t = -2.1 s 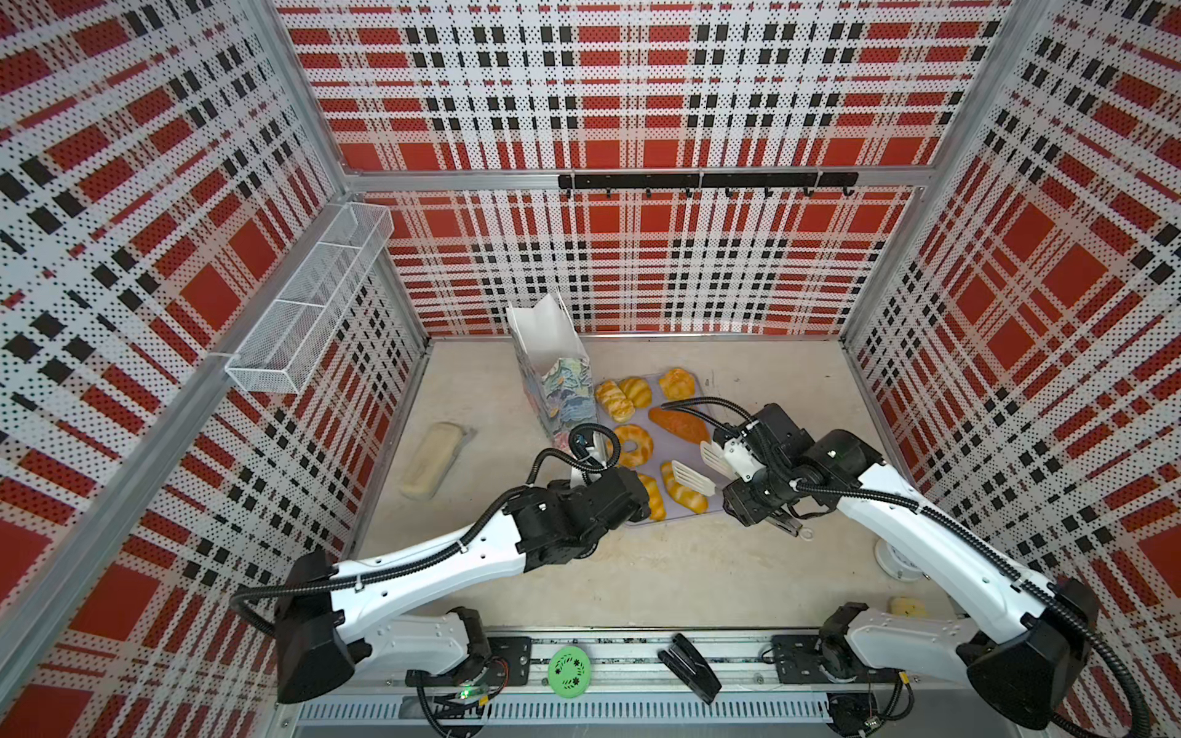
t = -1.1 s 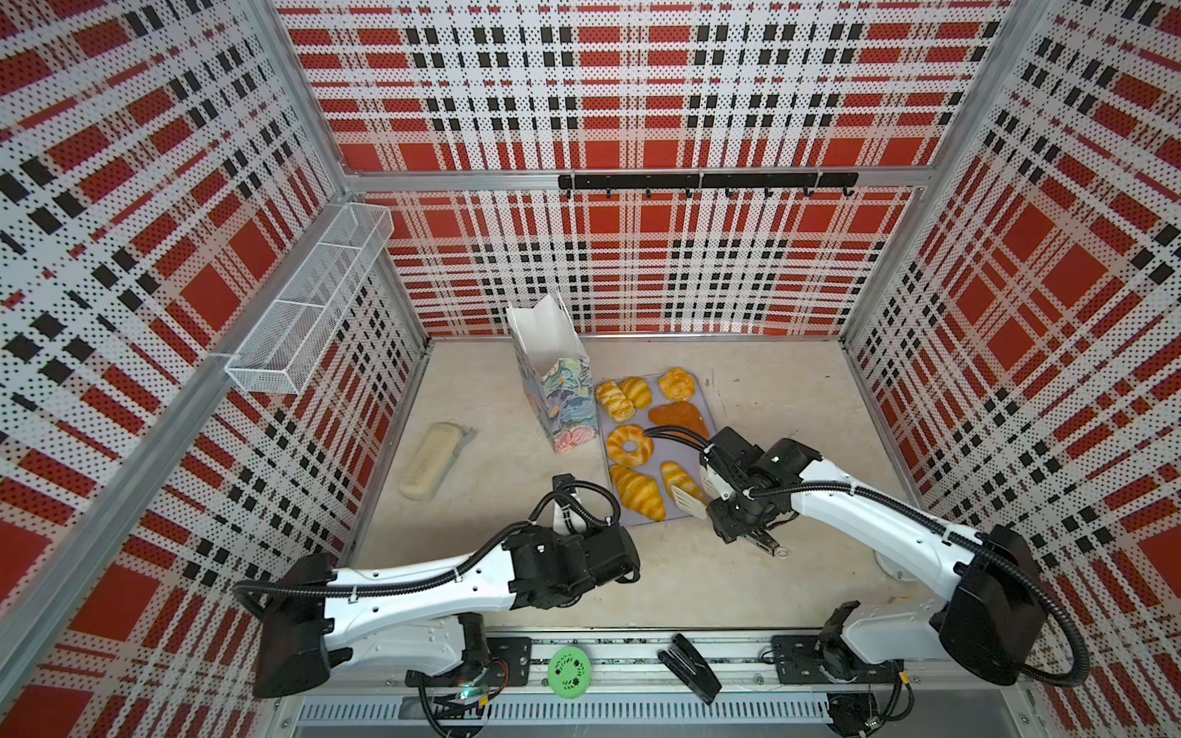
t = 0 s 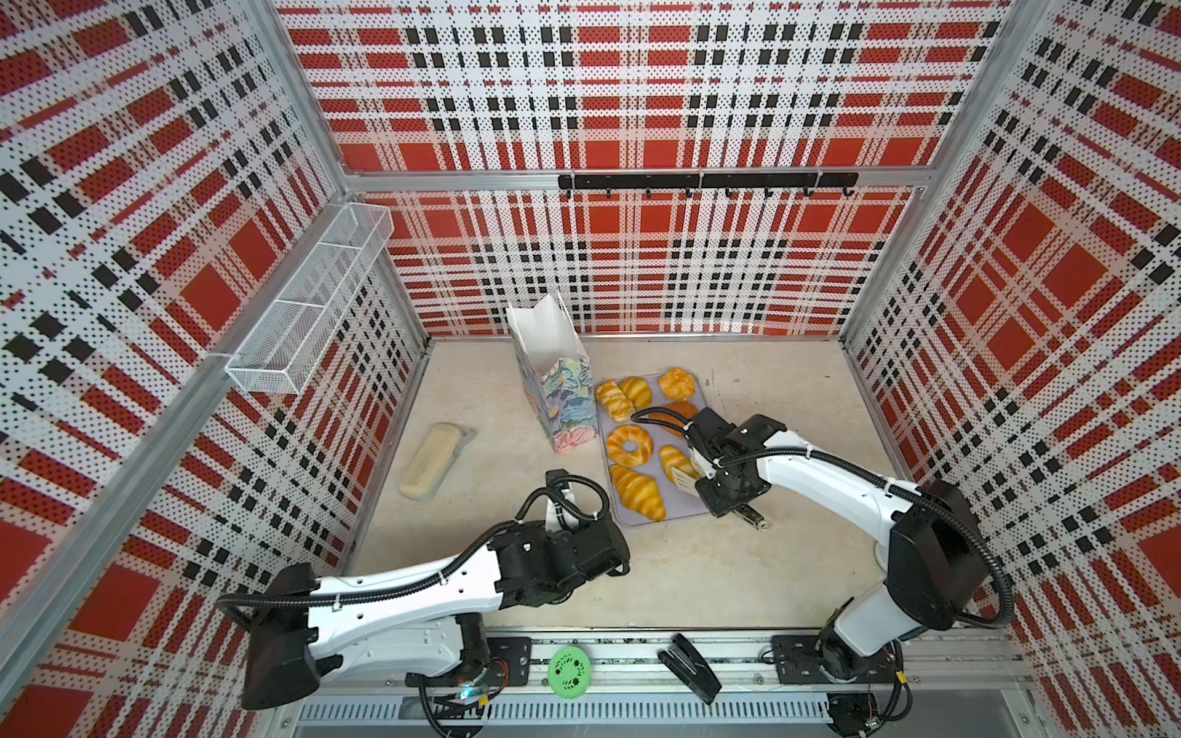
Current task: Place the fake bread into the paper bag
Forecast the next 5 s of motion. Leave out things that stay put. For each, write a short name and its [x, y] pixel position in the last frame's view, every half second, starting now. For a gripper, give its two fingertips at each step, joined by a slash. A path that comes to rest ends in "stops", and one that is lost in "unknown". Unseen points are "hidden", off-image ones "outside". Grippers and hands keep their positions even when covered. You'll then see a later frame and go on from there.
small striped yellow bread roll: [679, 470] [681, 470] [681, 470] [679, 470] [679, 470] [678, 472] [677, 472] [676, 465] [668, 442] [653, 407] [629, 367]
robot's left gripper: [552, 523]/[603, 517] [571, 518]/[622, 519] [585, 516]/[635, 521] [584, 514]/[634, 519] [589, 516]/[639, 522] [588, 513]/[639, 519] [582, 506]/[633, 511] [578, 504]/[630, 509] [578, 489]/[630, 495] [560, 466]/[613, 470] [534, 439]/[588, 440]
robot's right gripper: [714, 508]/[730, 500] [711, 509]/[731, 498] [711, 509]/[731, 496] [709, 513]/[732, 498] [709, 513]/[730, 497] [706, 508]/[724, 494] [711, 504]/[723, 495] [709, 502]/[720, 494] [706, 486]/[716, 479] [687, 456]/[698, 449] [666, 428]/[677, 421]

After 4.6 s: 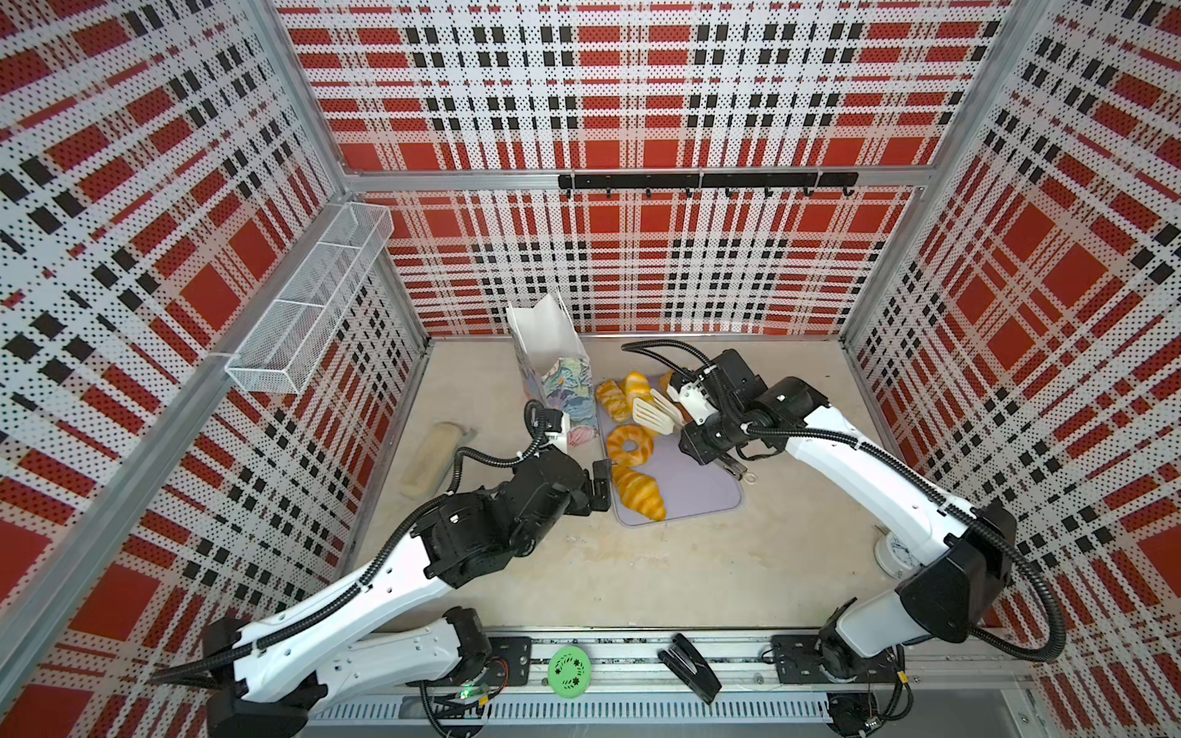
small striped yellow bread roll: [650, 400] [623, 359] [587, 330] [555, 313] [545, 310] [550, 358] hidden hidden hidden hidden hidden
robot's left gripper: [556, 461]/[609, 465] [528, 434]/[582, 434] [510, 420]/[562, 416] [498, 424]/[550, 417] [499, 425]/[549, 417] [501, 430]/[551, 420] [503, 432]/[554, 424] [511, 440]/[564, 435] [529, 465]/[582, 464] [550, 488]/[601, 487] [560, 513]/[610, 510]
robot's right gripper: [683, 450]/[694, 443] [662, 421]/[673, 414] [625, 394]/[636, 387] [592, 372]/[603, 365] [581, 367]/[595, 358] [583, 368]/[603, 354] [590, 368]/[611, 353] [628, 390]/[651, 372] [660, 437]/[682, 419] [681, 488]/[703, 474] [681, 525]/[701, 510]

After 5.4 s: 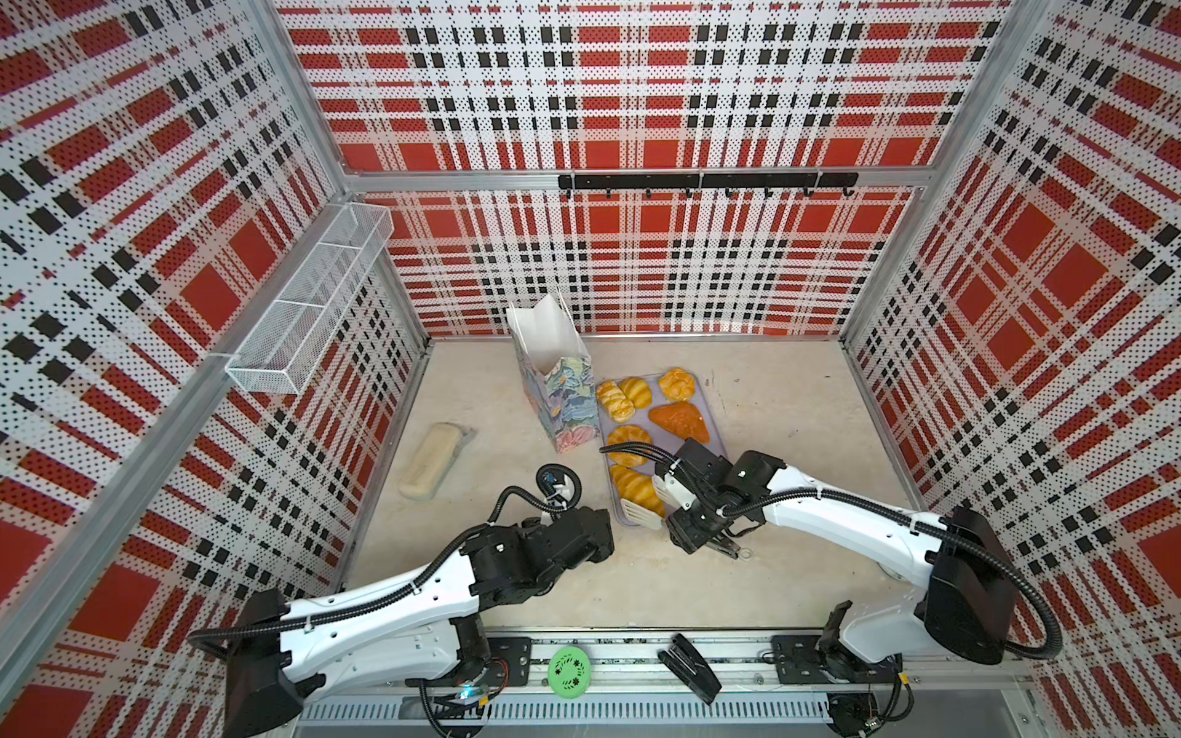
golden croissant: [637, 491] [637, 489] [637, 487] [637, 487] [637, 487] [637, 486] [637, 481] [637, 474] [632, 462] [625, 449] [615, 432]
robot's left gripper: [558, 521]/[607, 516] [571, 534]/[620, 532] [577, 536]/[626, 534] [581, 537]/[630, 536] [585, 536]/[634, 535] [584, 532]/[633, 532] [580, 526]/[630, 527] [574, 518]/[624, 519] [567, 509]/[617, 510] [562, 494]/[613, 497] [555, 483]/[606, 485]
robot's right gripper: [675, 539]/[696, 523] [677, 541]/[700, 523] [669, 536]/[693, 518] [666, 530]/[686, 515] [669, 528]/[683, 517] [671, 524]/[684, 514] [673, 520]/[685, 511] [675, 514]/[688, 504] [675, 508]/[688, 499] [667, 494]/[680, 485] [658, 477]/[671, 467]

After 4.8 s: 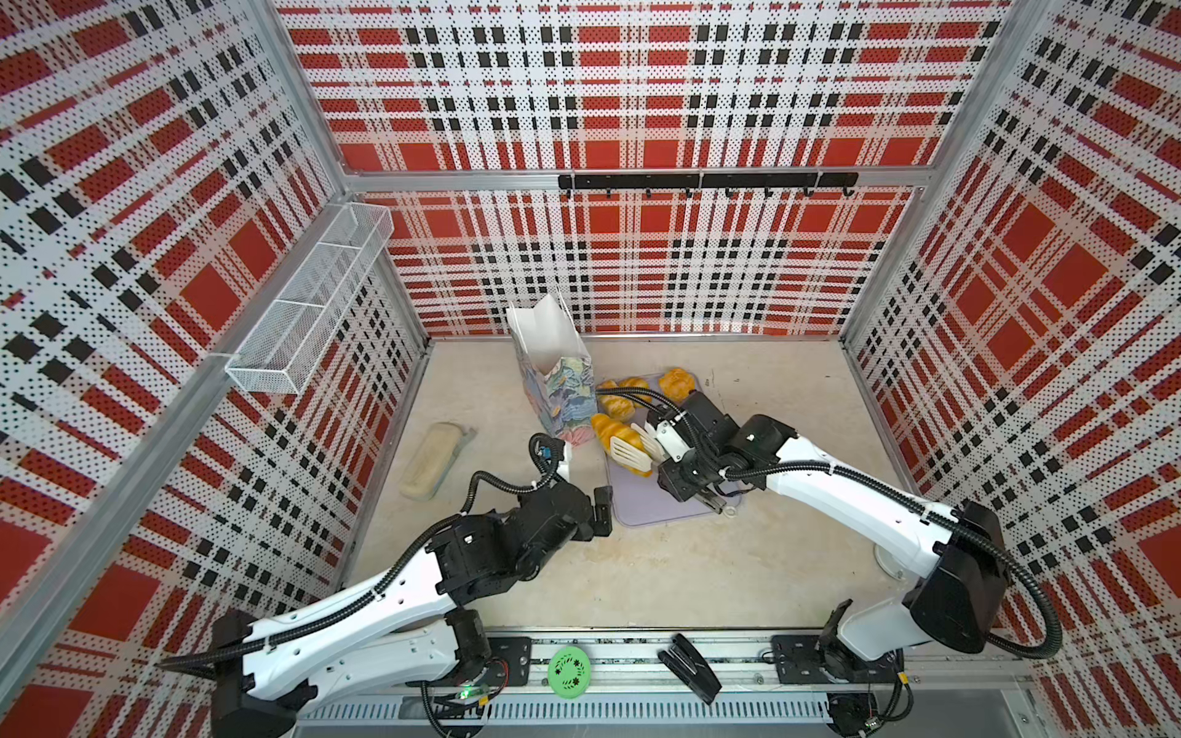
golden croissant: [620, 441] [608, 418] [593, 397] [577, 374] [559, 346] [550, 323] [547, 305] [542, 304] [541, 306] hidden [550, 378]
robot's left gripper: [558, 488]/[609, 491] [548, 474]/[600, 475] [537, 453]/[590, 456] [528, 442]/[582, 446] [518, 431]/[571, 434] [504, 421]/[557, 420] [506, 421]/[557, 420] [508, 424]/[559, 422] [509, 433]/[559, 430] [513, 435]/[563, 432] [517, 436]/[568, 434]
robot's right gripper: [661, 484]/[675, 474] [652, 466]/[666, 456] [642, 450]/[656, 441] [626, 429]/[640, 419] [605, 403]/[620, 394] [593, 382]/[608, 375] [583, 365]/[600, 359] [575, 364]/[592, 358] [572, 361]/[592, 354] [571, 362]/[596, 352] [593, 373]/[618, 361]

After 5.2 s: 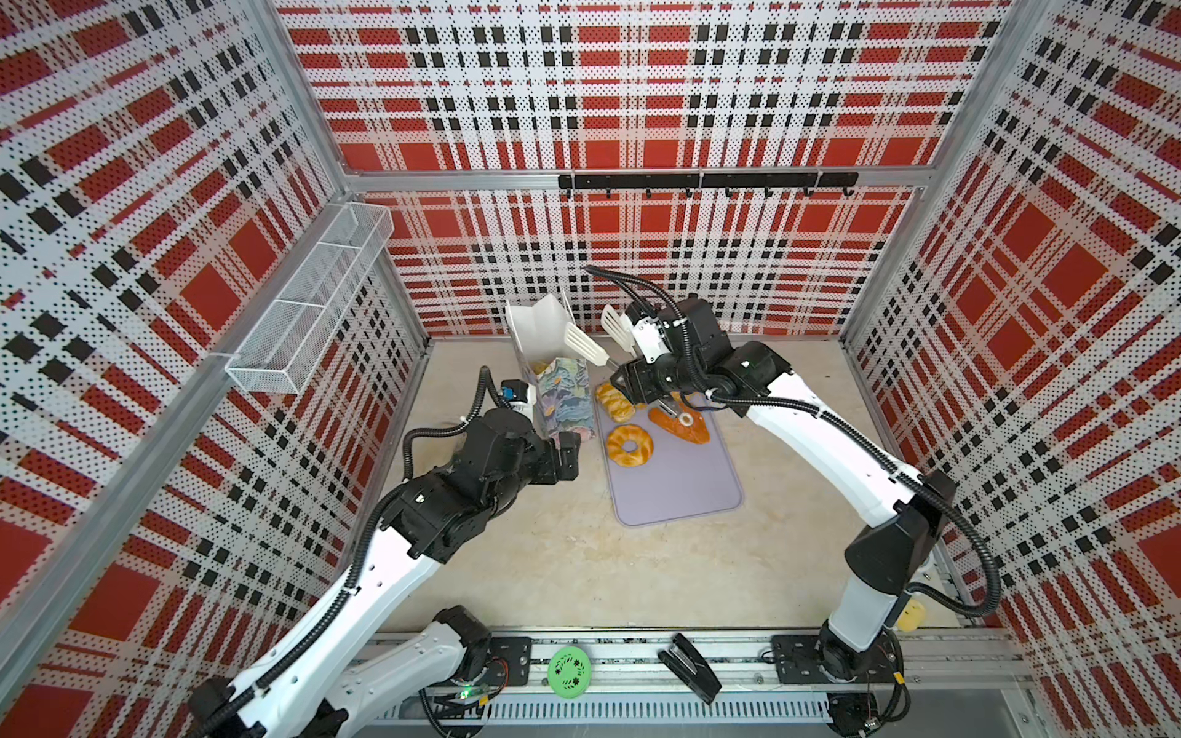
robot's left gripper: [526, 438]/[577, 438] [550, 441]/[602, 446] [563, 459]/[615, 463] [576, 482]/[626, 482] [585, 494]/[632, 491] stops
robot's right gripper: [612, 379]/[636, 367] [671, 405]/[696, 394] [709, 447]/[733, 440] [714, 463]/[734, 456] [715, 465]/[733, 457] [710, 471]/[725, 462] [711, 479]/[729, 469] [706, 469]/[726, 458] [696, 464]/[717, 452] [706, 460]/[715, 453] [708, 463]/[716, 457]

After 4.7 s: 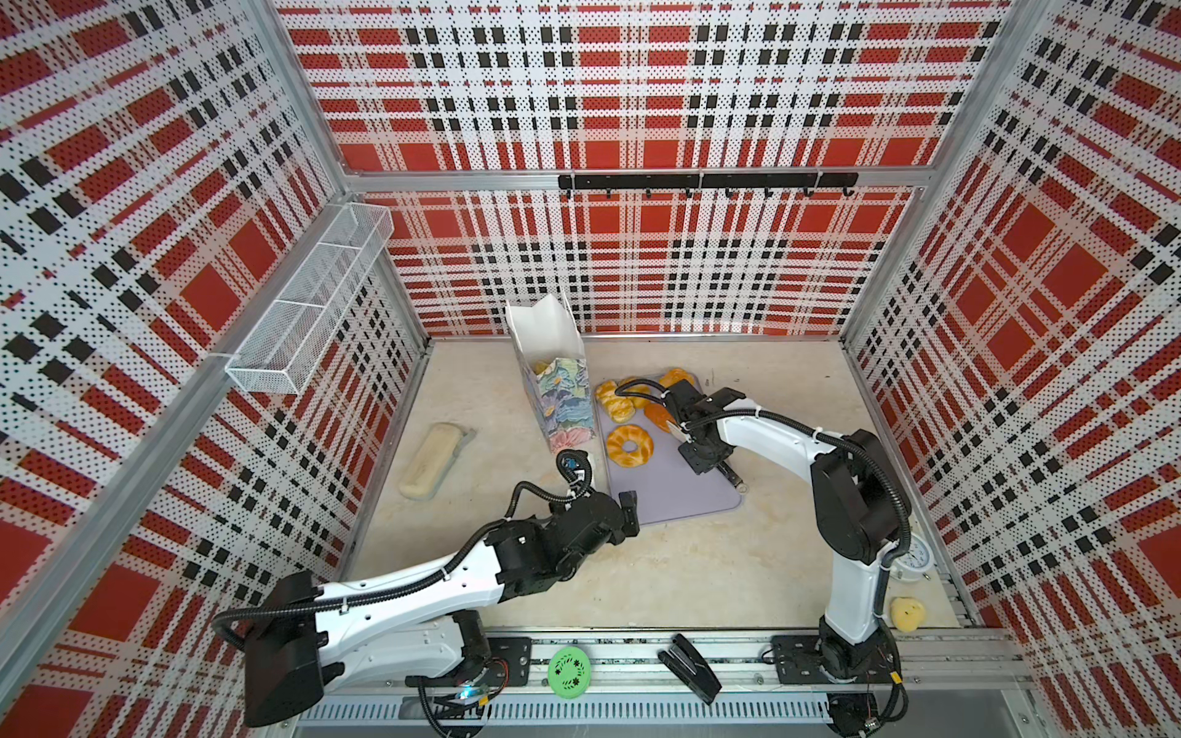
orange triangular pastry: [666, 417] [668, 417] [668, 417] [664, 417] [656, 411] [646, 401] [635, 388] [609, 356] [576, 327] [547, 307] [543, 308]
robot's left gripper: [587, 499]/[634, 495] [587, 497]/[634, 495] [591, 488]/[640, 489] [585, 480]/[634, 481] [567, 470]/[617, 470] [555, 459]/[605, 458] [541, 445]/[590, 443] [523, 431]/[574, 428] [492, 428]/[542, 418] stops
robot's right gripper: [706, 461]/[715, 454] [712, 462]/[719, 456] [714, 467]/[722, 462] [711, 471]/[720, 466] [700, 466]/[710, 461] [690, 463]/[699, 459] [681, 454]/[690, 449] [661, 428]/[671, 423] [619, 400]/[629, 395] [588, 379]/[598, 375] [575, 376]/[586, 372]

